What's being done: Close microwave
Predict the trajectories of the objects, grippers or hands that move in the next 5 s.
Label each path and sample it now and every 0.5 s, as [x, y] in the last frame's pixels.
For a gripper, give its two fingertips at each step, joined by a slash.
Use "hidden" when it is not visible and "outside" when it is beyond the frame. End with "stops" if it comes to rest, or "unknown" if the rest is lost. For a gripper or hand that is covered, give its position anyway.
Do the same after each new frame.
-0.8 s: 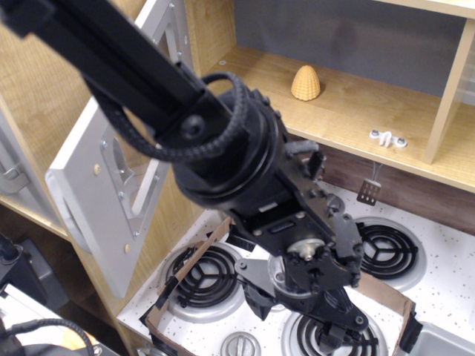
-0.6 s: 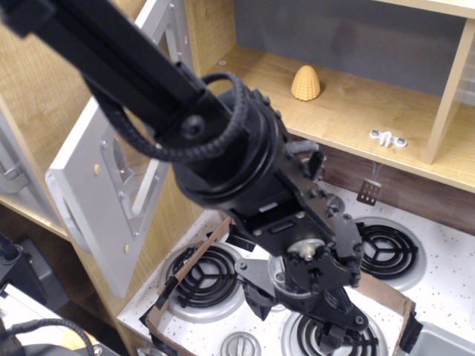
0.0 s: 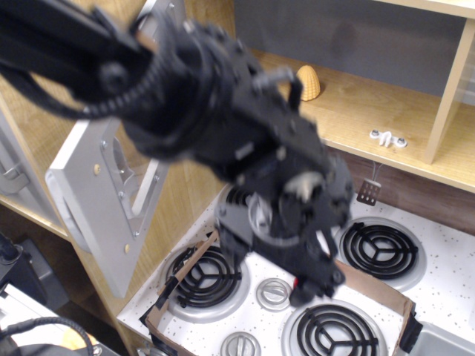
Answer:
gray microwave door: [132, 141] [132, 141] [132, 141] [132, 141] [157, 140] [189, 139] [220, 137] [273, 108] [299, 89] [309, 78] [316, 67]
black robot gripper: [233, 265]/[298, 303] [175, 166]/[229, 209] [98, 82]/[138, 132] [41, 44]/[68, 99] [67, 59]/[96, 111] [109, 81]/[144, 128] [151, 103]/[191, 145] [221, 95]/[258, 135] [257, 87]/[292, 127] [277, 72]/[308, 112] [289, 53]/[319, 93]

